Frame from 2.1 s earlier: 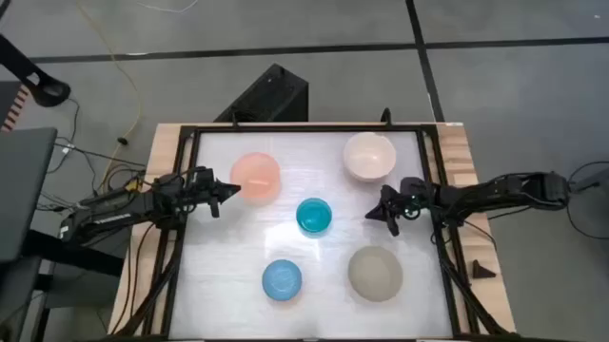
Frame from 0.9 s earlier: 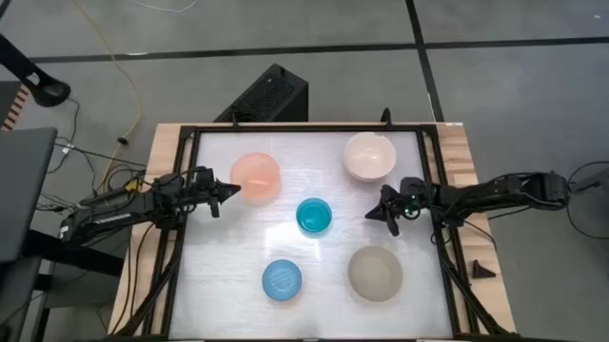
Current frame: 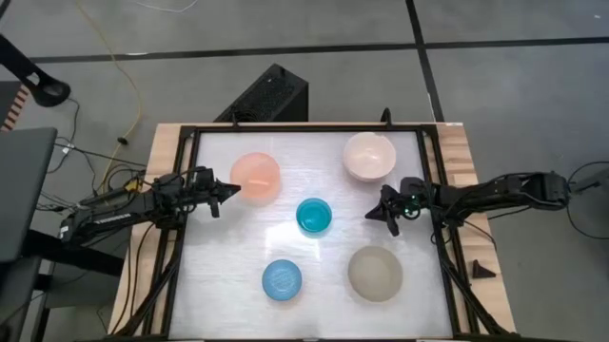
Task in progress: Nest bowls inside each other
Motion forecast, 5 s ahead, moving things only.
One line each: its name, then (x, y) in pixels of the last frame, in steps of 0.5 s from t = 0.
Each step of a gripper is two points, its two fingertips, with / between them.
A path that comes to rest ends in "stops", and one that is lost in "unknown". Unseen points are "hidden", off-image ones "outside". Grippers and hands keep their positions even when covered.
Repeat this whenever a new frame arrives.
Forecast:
translucent peach bowl: (255, 178) (255, 178) (255, 178) (255, 178) (255, 178) (255, 178) (256, 178) (258, 177) (276, 177) (329, 138) (365, 142)
robot's left gripper: (240, 188)/(240, 188) (239, 181)/(239, 181) (236, 173)/(236, 173) (235, 169)/(235, 169) (222, 159)/(222, 159) (227, 162)/(227, 162) (226, 163)/(229, 165) (225, 168)/(230, 171) (224, 169)/(228, 173) (225, 166)/(229, 169) (225, 162)/(230, 165)
robot's right gripper: (365, 217)/(365, 215) (365, 217)/(365, 215) (365, 217)/(365, 215) (345, 207)/(345, 204) (292, 163)/(293, 160) (271, 168)/(279, 160) (273, 168)/(282, 160) (275, 170)/(281, 165) (285, 161)/(286, 160) (351, 121)/(353, 120) (382, 139)/(383, 138)

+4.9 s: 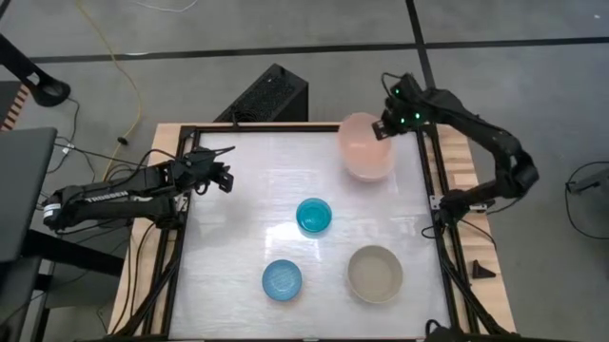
translucent peach bowl: (364, 141) (367, 146) (369, 151) stops
grey-beige bowl: (375, 274) (375, 274) (375, 274) (375, 274) (375, 274) (375, 274) (375, 274) (375, 274) (375, 274) (369, 252) (362, 224)
robot's left gripper: (225, 163)/(230, 166) (224, 162)/(229, 164) (224, 162)/(229, 164) (224, 162)/(229, 165) (225, 163)/(230, 165) (225, 163)/(230, 166) (226, 165)/(231, 168) (225, 163)/(230, 166) (230, 157)/(235, 161) (236, 158)/(240, 162) (239, 161)/(243, 165)
robot's right gripper: (381, 133)/(382, 132) (385, 144)/(386, 143) (389, 144)/(390, 144) (385, 149)/(388, 148) (380, 145)/(393, 143) (379, 154)/(391, 152) (382, 164)/(392, 162) (366, 192)/(374, 188) (385, 251)/(392, 242) (382, 259)/(391, 248) (387, 247)/(388, 245)

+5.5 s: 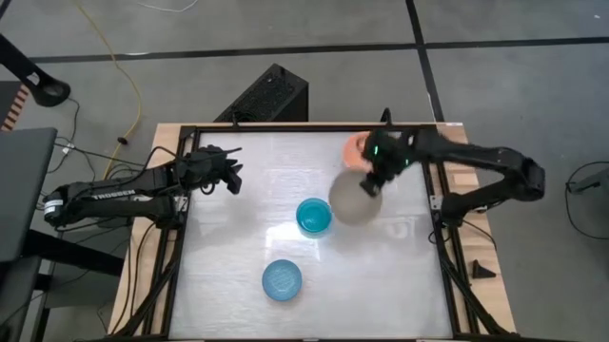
grey-beige bowl: (355, 197) (364, 151) (369, 144) (368, 151) stops
robot's left gripper: (238, 160)/(242, 164) (238, 161)/(242, 164) (237, 160)/(242, 164) (237, 161)/(242, 164) (236, 162)/(241, 165) (236, 162)/(241, 165) (251, 191)/(252, 196) (272, 213)/(272, 217) (259, 230)/(258, 234) (256, 238)/(254, 247) (256, 238)/(255, 246)
robot's right gripper: (366, 184)/(367, 183) (377, 145)/(379, 144) (383, 141)/(385, 141) (378, 147)/(382, 145) (382, 140)/(393, 137) (360, 151)/(368, 146) (327, 188)/(330, 178) (311, 202)/(312, 191) (305, 244)/(311, 233) (296, 265)/(305, 257) (292, 270)/(301, 261)

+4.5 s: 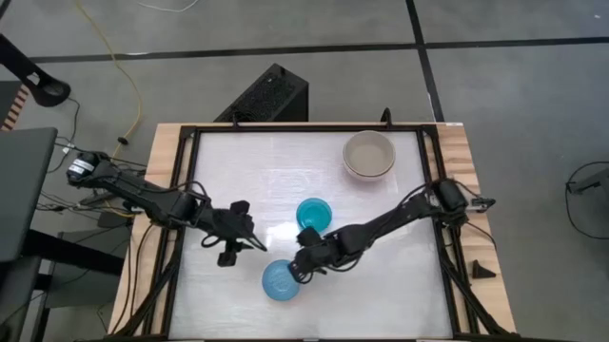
small light blue bowl: (282, 280) (282, 280) (285, 279) (300, 256) (333, 193) (366, 151) (369, 149) (367, 151) stops
robot's left gripper: (256, 238)/(254, 247) (256, 238)/(255, 246) (256, 238)/(255, 247) (256, 237)/(255, 246) (258, 229)/(259, 237) (259, 220)/(262, 227) (259, 212)/(263, 218) (258, 216)/(262, 223) stops
robot's right gripper: (296, 265)/(305, 257) (292, 270)/(301, 261) (290, 272)/(298, 264) (299, 255)/(301, 251) (337, 174)/(340, 171) (373, 142)/(376, 140) (373, 144)/(376, 142) (371, 147)/(374, 145) (370, 149)/(374, 146) (370, 142)/(382, 136) (379, 155)/(390, 147)

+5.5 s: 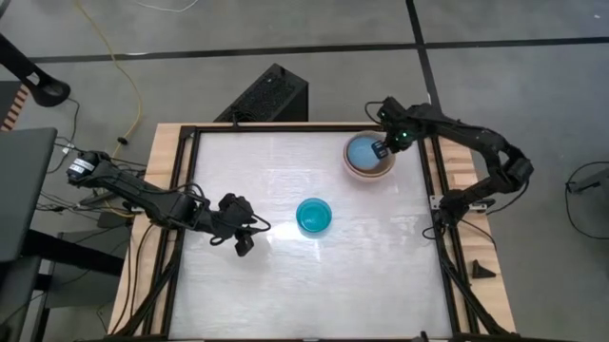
small teal bowl: (314, 216) (314, 216) (314, 216) (314, 216) (314, 216) (316, 217) (323, 206) (348, 158) (361, 150) stops
robot's right gripper: (392, 152)/(394, 151) (389, 151)/(396, 147) (354, 162)/(364, 157) (317, 214)/(325, 207) (321, 207)/(329, 202) (323, 213)/(331, 208) (326, 203)/(327, 202) (356, 151)/(358, 151) (372, 144)/(374, 144) (374, 146)/(376, 145) (377, 148)/(382, 146)

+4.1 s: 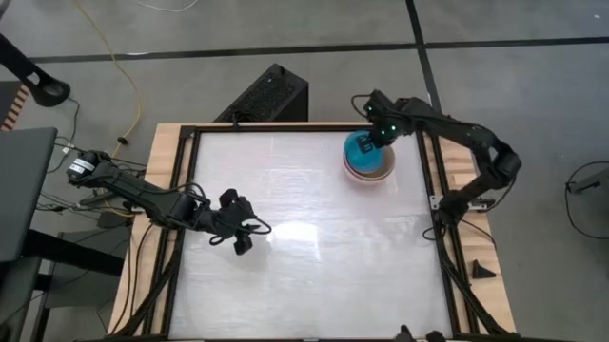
robot's left gripper: (258, 218)/(260, 226) (258, 218)/(260, 225) (258, 218)/(260, 225) (258, 218)/(260, 225) (265, 218)/(268, 226) (260, 205)/(261, 215) (242, 195)/(243, 203) (243, 201)/(243, 207) (242, 196)/(243, 202) (241, 201)/(243, 207) (241, 201)/(243, 207)
robot's right gripper: (373, 145)/(374, 144) (374, 147)/(377, 146) (376, 148)/(382, 146) (375, 146)/(386, 140) (343, 188)/(347, 175) (349, 216)/(349, 202) (368, 205)/(365, 194) stops

